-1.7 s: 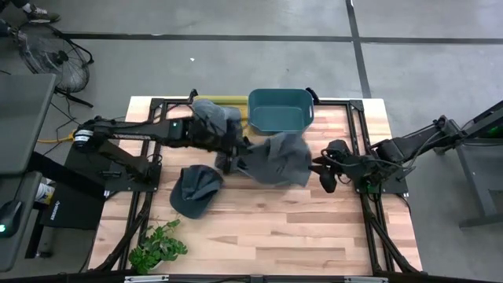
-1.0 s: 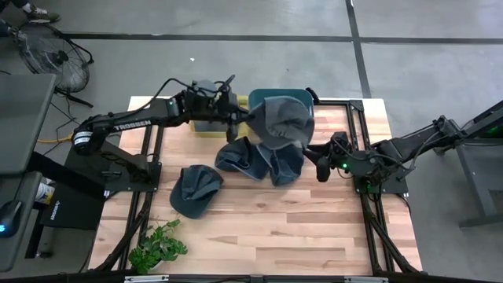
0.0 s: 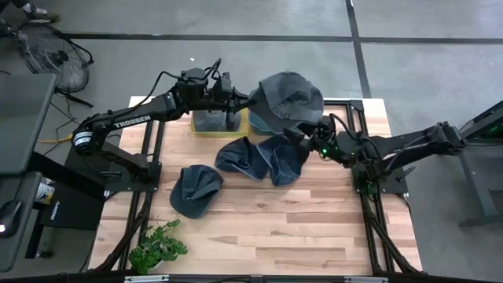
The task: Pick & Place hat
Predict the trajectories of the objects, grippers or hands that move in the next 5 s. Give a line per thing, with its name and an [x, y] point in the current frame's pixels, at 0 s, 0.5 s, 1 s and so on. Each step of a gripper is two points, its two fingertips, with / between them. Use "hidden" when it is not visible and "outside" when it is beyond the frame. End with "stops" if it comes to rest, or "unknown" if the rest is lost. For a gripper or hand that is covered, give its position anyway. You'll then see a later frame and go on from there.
gray baseball cap: [286, 101] [286, 100] [286, 98] [285, 97] [287, 99] [291, 95] [287, 92] [284, 90] [284, 86] [285, 82] [283, 80]
robot's left gripper: [256, 100]/[256, 101] [256, 99]/[256, 99] [256, 98]/[256, 99] [256, 100]/[256, 101] [247, 84]/[250, 97] [229, 80]/[232, 87] [232, 90]/[233, 91] [239, 97]/[241, 90] [254, 91]/[256, 81] [262, 89]/[262, 78] [261, 78]/[260, 67]
robot's right gripper: [284, 130]/[292, 122] [288, 116]/[297, 110] [293, 111]/[298, 108] [294, 110]/[295, 110] [295, 112]/[296, 111] [303, 103]/[304, 103] [297, 98]/[298, 97] [287, 92]/[287, 92] [284, 88]/[284, 87] stops

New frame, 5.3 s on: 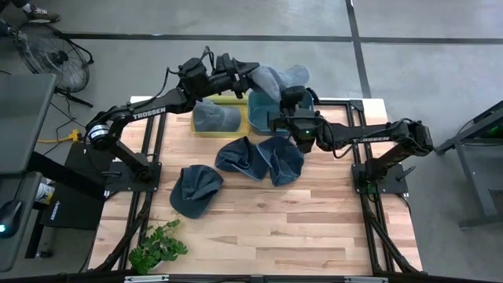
gray baseball cap: [280, 82] [279, 82] [275, 85] [274, 87] [275, 90] [264, 84] [248, 84] [235, 91] [227, 95] [221, 100] [224, 104]
robot's left gripper: [261, 74]/[259, 63] [262, 77]/[261, 66] [262, 72]/[260, 62] [262, 70]/[262, 69] [262, 73]/[262, 73] [259, 67]/[259, 66] [246, 71]/[246, 71] [234, 81]/[234, 80] [221, 87]/[221, 87] [221, 89]/[221, 89] [228, 97]/[228, 97]
robot's right gripper: [281, 87]/[281, 87] [280, 87]/[280, 86] [277, 94]/[277, 93] [275, 96]/[275, 96] [278, 96]/[279, 93] [277, 110]/[281, 104] [278, 125]/[284, 119] [282, 126]/[289, 121] [280, 125]/[287, 121] [278, 125]/[285, 121] [275, 129]/[282, 125]

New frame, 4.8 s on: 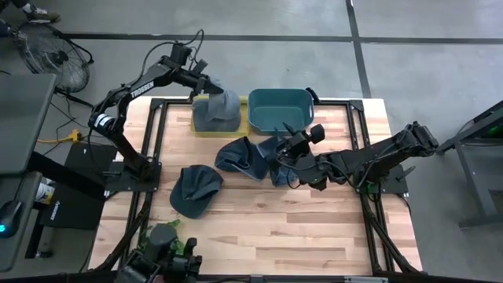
gray baseball cap: [222, 102] [227, 107] [227, 110] [227, 111] [227, 112] stops
robot's left gripper: [224, 92]/[224, 92] [231, 100]/[232, 100] [225, 103]/[225, 103] [220, 107]/[221, 107] [218, 109]/[219, 109] [219, 108]/[220, 108] [220, 109]/[220, 109] [223, 106]/[223, 106] [220, 105]/[220, 106] [216, 103]/[217, 103] [218, 107]/[221, 110]
robot's right gripper: [276, 128]/[283, 124] [274, 130]/[281, 125] [274, 130]/[280, 126] [273, 132]/[280, 128] [274, 133]/[280, 129] [271, 132]/[277, 127] [271, 132]/[278, 127] [270, 135]/[276, 130] [269, 138]/[275, 133] stops

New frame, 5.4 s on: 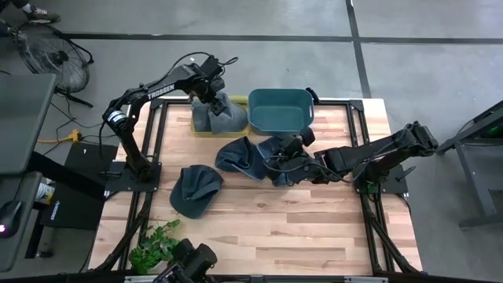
robot's left gripper: [212, 100]/[219, 108] [206, 97]/[215, 106] [220, 116]/[220, 116] [219, 127]/[219, 127] [215, 124]/[215, 124] [218, 127]/[218, 127] [217, 129]/[217, 129] [220, 124]/[220, 124] [214, 116]/[214, 116] [209, 140]/[209, 140] [211, 165]/[211, 165]
robot's right gripper: [268, 142]/[274, 136] [268, 145]/[273, 139] [270, 148]/[274, 142] [271, 153]/[276, 147] [272, 153]/[276, 147] [272, 153]/[276, 147] [272, 153]/[276, 147] [272, 153]/[277, 147] [275, 158]/[280, 152] [282, 166]/[286, 161] [276, 177]/[279, 171]

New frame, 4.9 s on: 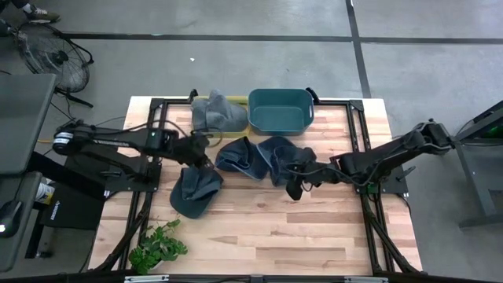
dark teal baseball cap: [195, 190] [195, 190] [195, 190] [195, 190] [195, 190] [196, 191] [197, 189] [198, 173] [209, 141] [224, 117] [243, 117]
robot's left gripper: [209, 160]/[209, 160] [213, 169]/[213, 169] [201, 175]/[203, 176] [175, 167]/[189, 175] [177, 176]/[191, 183] [181, 182]/[192, 185] [185, 183]/[185, 183] [183, 164]/[184, 164] [188, 135]/[189, 136] [203, 111]/[204, 111] [228, 122]/[229, 123]
robot's right gripper: [279, 174]/[281, 169] [269, 184]/[270, 178] [267, 185]/[268, 178] [267, 186]/[268, 179] [267, 187]/[268, 180] [268, 188]/[269, 182] [268, 190]/[269, 184] [268, 194]/[269, 188] [267, 194]/[268, 187] [262, 180]/[264, 173] [291, 143]/[292, 137]

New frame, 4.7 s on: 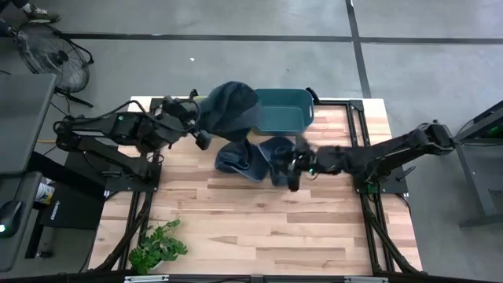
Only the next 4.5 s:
dark teal baseball cap: [231, 111] [251, 121] [249, 104] [252, 94] [256, 93] [257, 92] [259, 91] [261, 95] [263, 92] [271, 79]
robot's left gripper: [208, 110]/[209, 110] [237, 121]/[237, 122] [238, 98]/[237, 98] [250, 93]/[250, 93] [255, 92]/[255, 93] [259, 94]/[258, 94] [260, 95]/[260, 95] [262, 97]/[261, 98] [263, 95]/[263, 97] [264, 91]/[261, 99]
robot's right gripper: [269, 163]/[270, 157] [302, 137]/[304, 131] [289, 143]/[293, 127] [268, 133]/[275, 118] [267, 127]/[275, 111] [264, 125]/[271, 109] [267, 116]/[273, 104] [273, 104]/[274, 103] [277, 98]/[277, 98] [288, 86]/[288, 86]

